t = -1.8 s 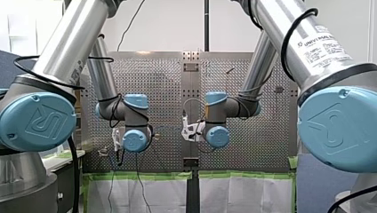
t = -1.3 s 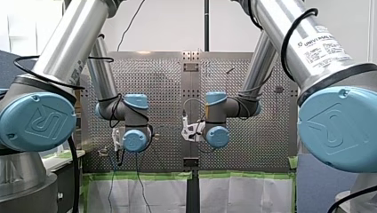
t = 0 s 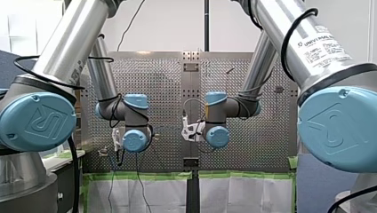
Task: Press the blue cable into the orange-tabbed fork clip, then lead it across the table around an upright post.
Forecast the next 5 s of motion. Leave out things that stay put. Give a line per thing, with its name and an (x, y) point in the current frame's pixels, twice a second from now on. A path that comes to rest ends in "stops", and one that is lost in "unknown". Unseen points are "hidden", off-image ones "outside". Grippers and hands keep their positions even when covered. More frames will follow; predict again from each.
robot's left gripper: (148, 130) (148, 130) (146, 138) (145, 140) (145, 140) (145, 141) (144, 129) (134, 127) (134, 131) (130, 145) (135, 146)
robot's right gripper: (202, 126) (202, 126) (202, 134) (203, 148) (203, 148) (203, 146) (198, 118) (198, 128) (199, 143) (201, 145) (202, 149)

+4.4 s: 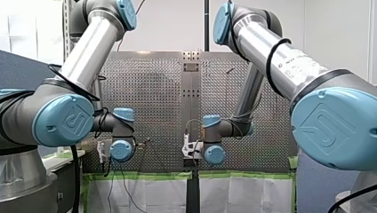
robot's left gripper: (131, 142) (134, 147) (133, 145) (129, 147) (130, 146) (131, 146) (132, 144) (132, 141) (131, 141) (128, 144) (133, 152)
robot's right gripper: (200, 145) (202, 147) (202, 147) (199, 145) (198, 153) (201, 152) (204, 152) (208, 150) (211, 146) stops

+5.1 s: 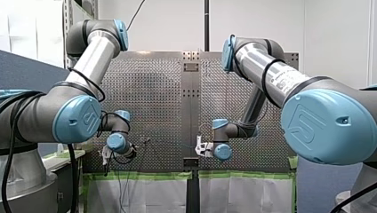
robot's left gripper: (133, 154) (133, 150) (140, 143) (140, 143) (139, 145) (139, 145) (141, 145) (148, 141) (153, 139) (154, 144) (156, 140)

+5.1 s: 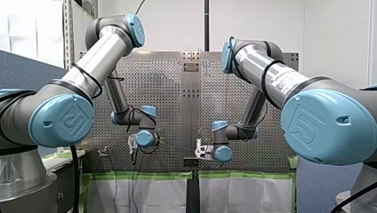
blue cable: (143, 166) (143, 166) (143, 166) (143, 166) (143, 166) (143, 166) (143, 165) (143, 162) (144, 157) (144, 153) (145, 149)
robot's left gripper: (156, 139) (156, 139) (156, 140) (155, 139) (154, 140) (156, 140) (160, 140) (167, 130) (174, 113) (179, 87) (178, 83)
robot's right gripper: (211, 151) (210, 151) (211, 151) (211, 151) (211, 151) (211, 151) (211, 151) (212, 141) (210, 127) (206, 111) (208, 89)

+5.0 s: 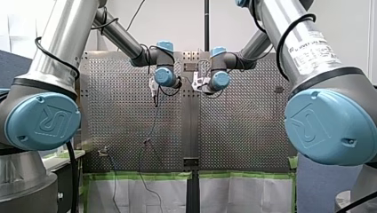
blue cable: (145, 149) (146, 147) (147, 144) (150, 139) (152, 137) (154, 137) (156, 136) (159, 137) (160, 138) stops
robot's left gripper: (178, 83) (177, 81) (180, 70) (185, 62) (196, 66) (206, 70) (210, 64) (216, 70) (217, 72) (217, 79) (214, 81)
robot's right gripper: (208, 89) (212, 66) (221, 46) (240, 32) (245, 41) (250, 44) (255, 48) (260, 56) (262, 72) (259, 87) (259, 90)

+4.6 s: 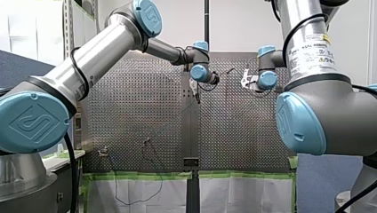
blue cable: (161, 138) (162, 138) (167, 135) (173, 129) (179, 126) (185, 123) (191, 120) (195, 118) (198, 119) stops
robot's left gripper: (216, 79) (214, 81) (214, 82) (213, 82) (212, 82) stops
robot's right gripper: (259, 87) (260, 92) (259, 102) (260, 120) (261, 131) (263, 145) (267, 161) (275, 172) (278, 177) stops

